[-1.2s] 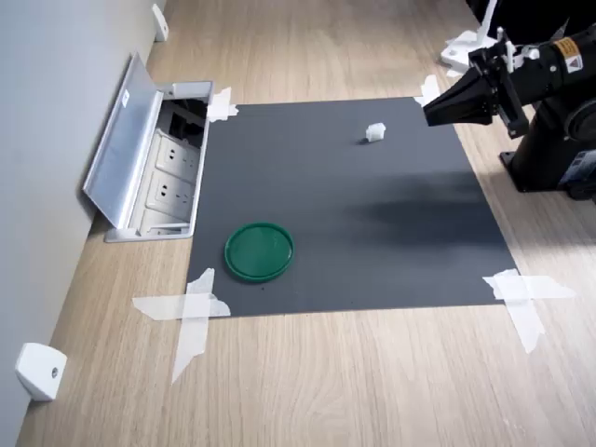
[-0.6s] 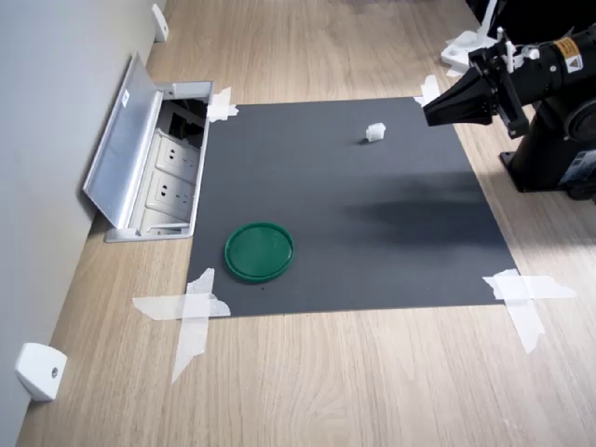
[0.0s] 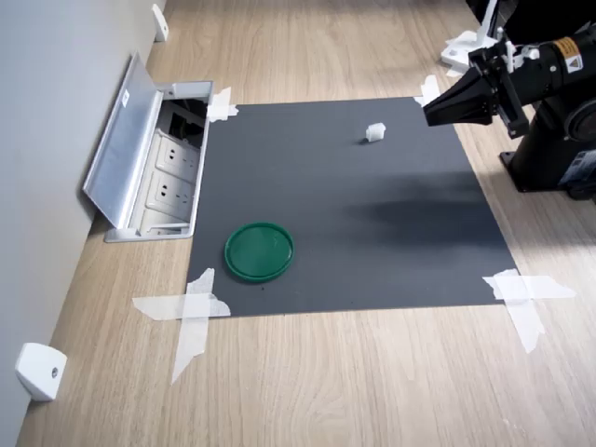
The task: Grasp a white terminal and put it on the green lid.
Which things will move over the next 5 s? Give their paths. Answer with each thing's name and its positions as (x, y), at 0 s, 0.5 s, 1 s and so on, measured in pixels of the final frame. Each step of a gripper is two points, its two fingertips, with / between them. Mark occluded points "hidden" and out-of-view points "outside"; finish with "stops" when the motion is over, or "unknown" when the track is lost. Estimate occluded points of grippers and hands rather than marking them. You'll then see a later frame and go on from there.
black robot gripper: (427, 121)/(425, 113) (427, 121)/(425, 113) (427, 121)/(426, 113) (430, 110)/(426, 102) (433, 108)/(427, 101) (433, 114)/(421, 102) (432, 113)/(410, 91) (428, 117)/(401, 94) (416, 126)/(392, 104) (404, 134)/(382, 114) (394, 138)/(375, 118)

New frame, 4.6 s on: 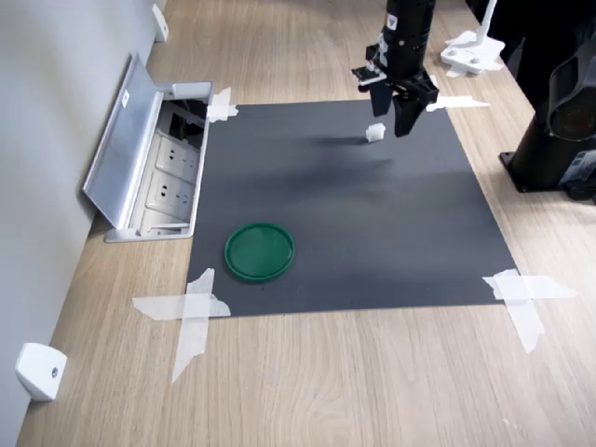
white terminal: (375, 132) (375, 132) (375, 132) (365, 142) (347, 158) (297, 200) (258, 235) (263, 238) stops
black robot gripper: (401, 136)/(380, 115) (393, 139)/(373, 119) (385, 142)/(367, 122) (373, 148)/(360, 135) (353, 162)/(344, 153) (303, 204)/(294, 194) (267, 239)/(252, 227) (275, 237)/(246, 220) (250, 185)/(240, 179) (296, 36)/(288, 26) (411, 18)/(409, 9)

